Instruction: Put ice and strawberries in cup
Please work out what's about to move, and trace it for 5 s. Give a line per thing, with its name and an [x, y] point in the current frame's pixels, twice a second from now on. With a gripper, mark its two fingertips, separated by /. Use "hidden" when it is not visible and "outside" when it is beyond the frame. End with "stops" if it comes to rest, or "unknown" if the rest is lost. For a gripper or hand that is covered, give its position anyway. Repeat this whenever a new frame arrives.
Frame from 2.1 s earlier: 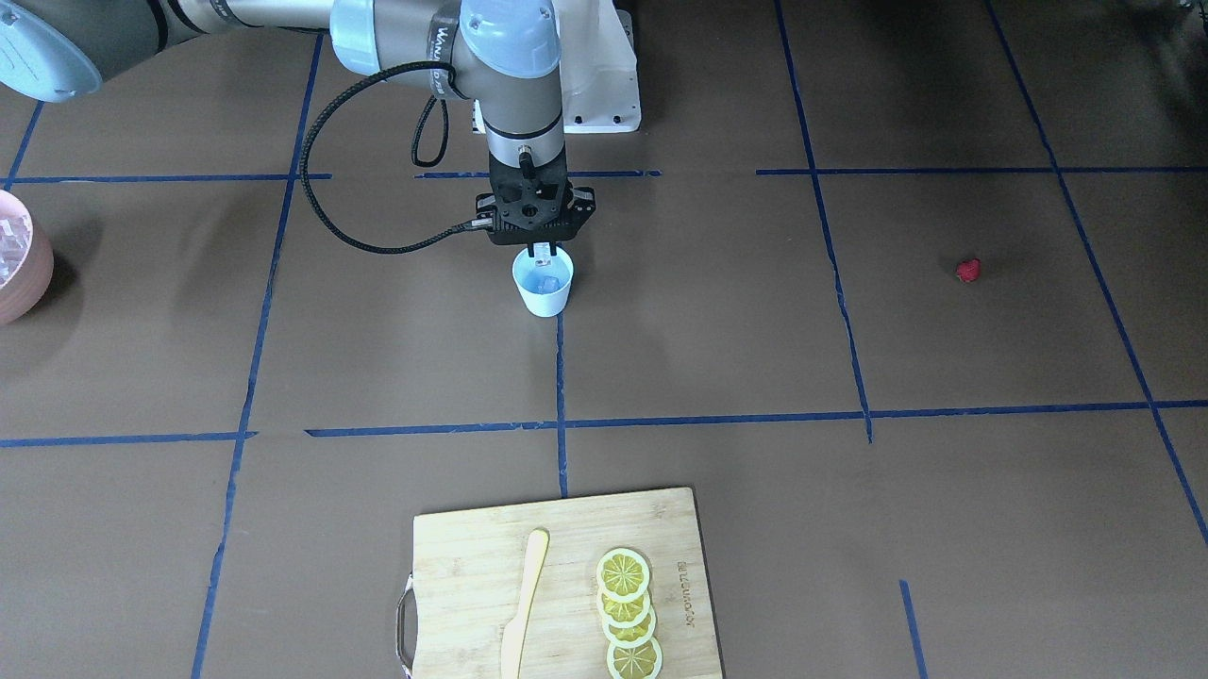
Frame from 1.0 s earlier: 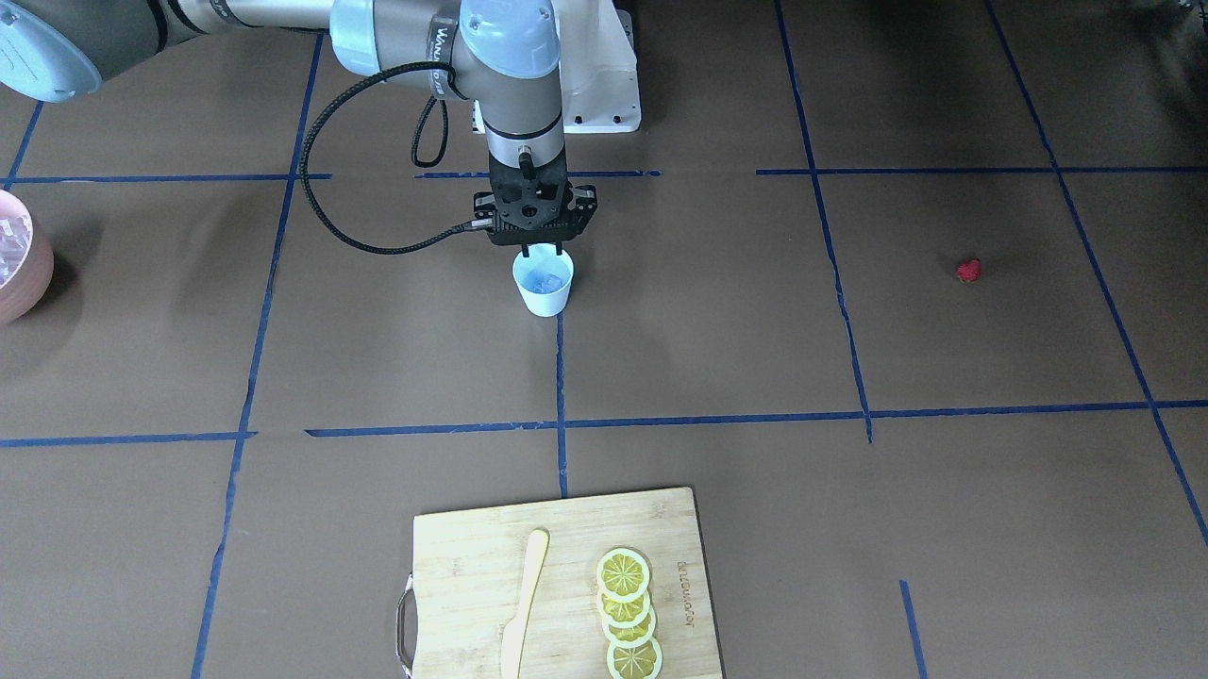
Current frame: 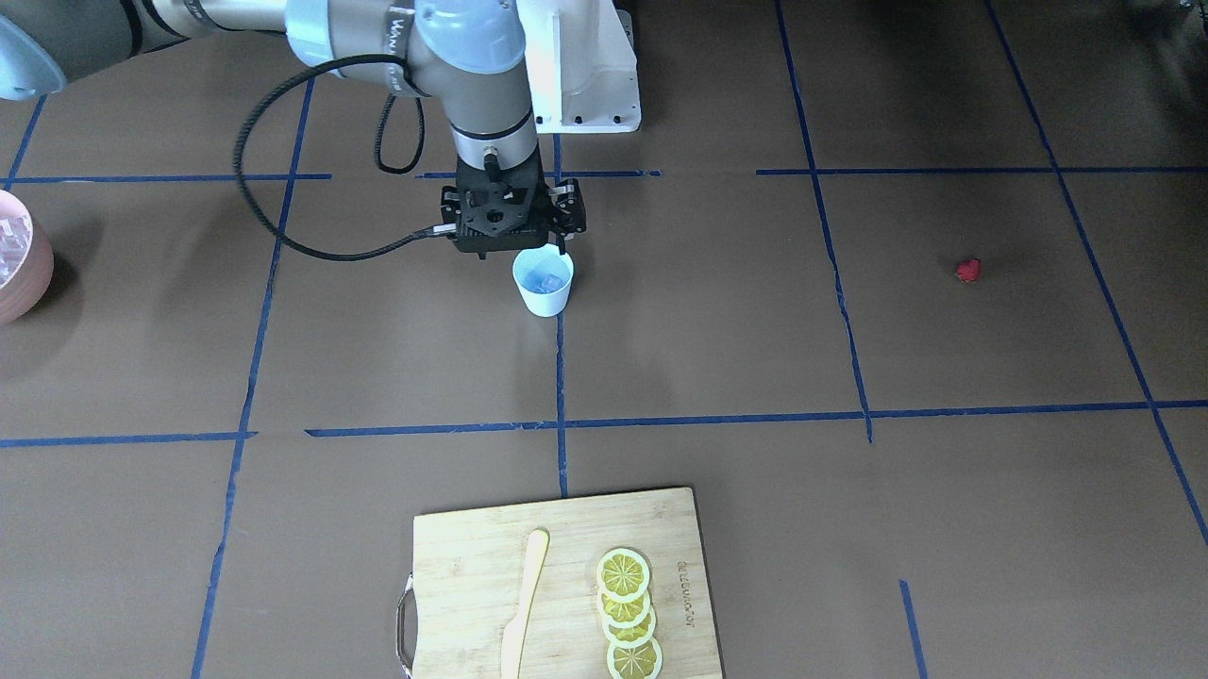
robot's left gripper: outside outside/[1169, 246] [1133, 257]/[1070, 256] [1045, 269]/[986, 272] [1017, 271]/[959, 275] [1009, 282]/[954, 286] [1005, 285]/[952, 289] [1007, 281]/[954, 285] [1010, 277]/[957, 281] [1010, 274]/[959, 279] [1000, 277]/[963, 280]
robot's right gripper: [558, 254]/[485, 258] [381, 254]/[300, 264] [195, 271]/[106, 286] [85, 274]/outside [32, 266]/outside stops

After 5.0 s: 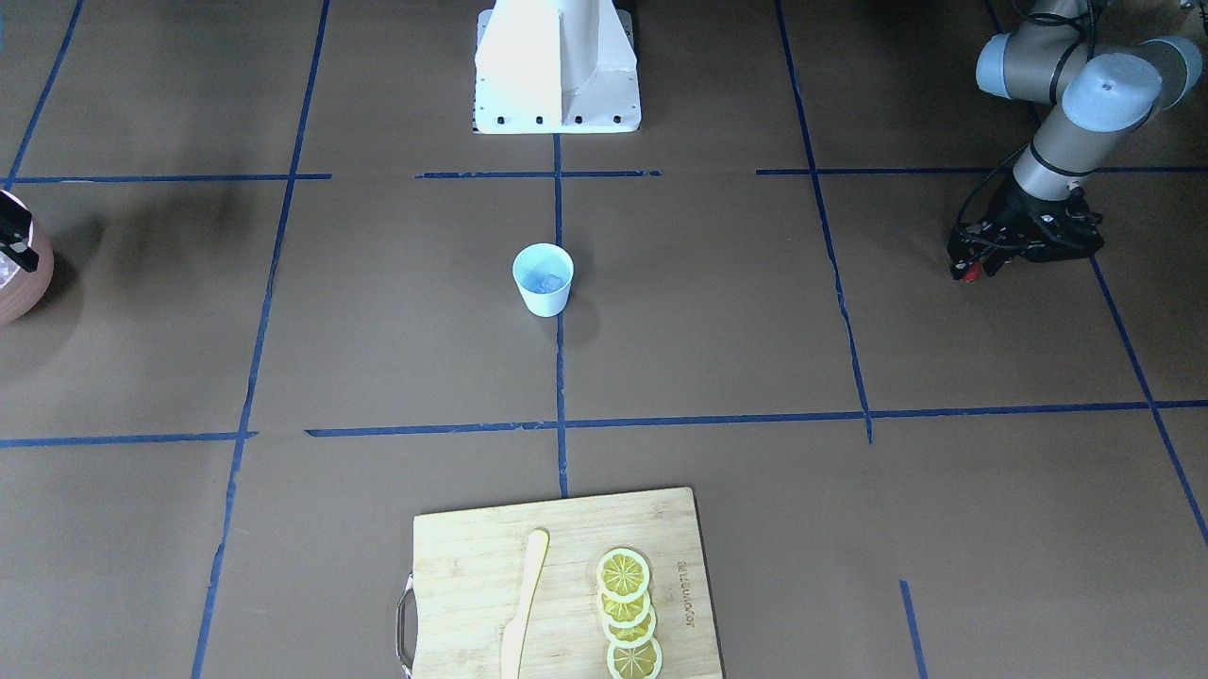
red strawberry: [970, 270] [963, 265] [880, 241] [787, 216] [706, 219] [630, 236] [553, 253] [538, 276] stops
robot's left gripper: [1001, 277]/[963, 280] [983, 274]/[963, 275] [954, 241]/[933, 242] [826, 218]/[802, 221] [679, 221]/[655, 225] [587, 256]/[564, 260] [560, 252]/[537, 256] [567, 245]/[514, 252] [625, 251]/[553, 258] [812, 263]/[734, 263] [1017, 290]/[933, 279]
robot's right gripper: [31, 266]/outside [33, 265]/outside [0, 259]/outside outside outside outside outside outside outside outside outside

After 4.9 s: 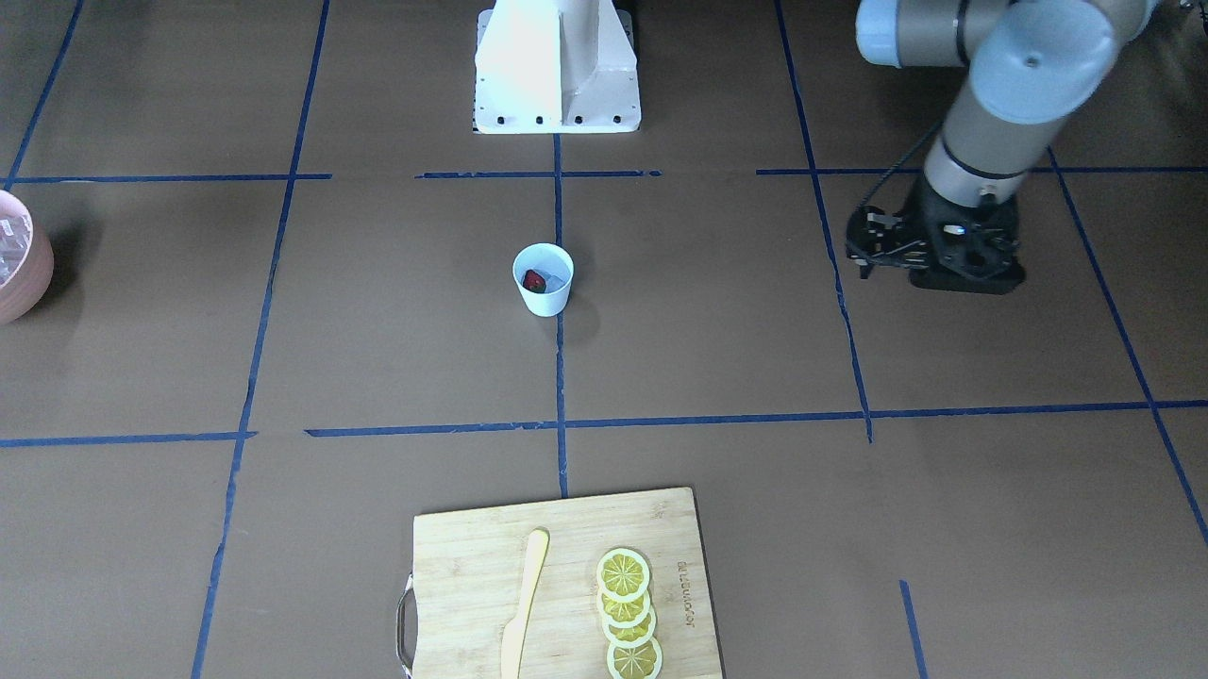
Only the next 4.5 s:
robot's left gripper: [954, 284]/[872, 276] [1169, 295]/[1083, 282] outside outside outside outside outside outside stops

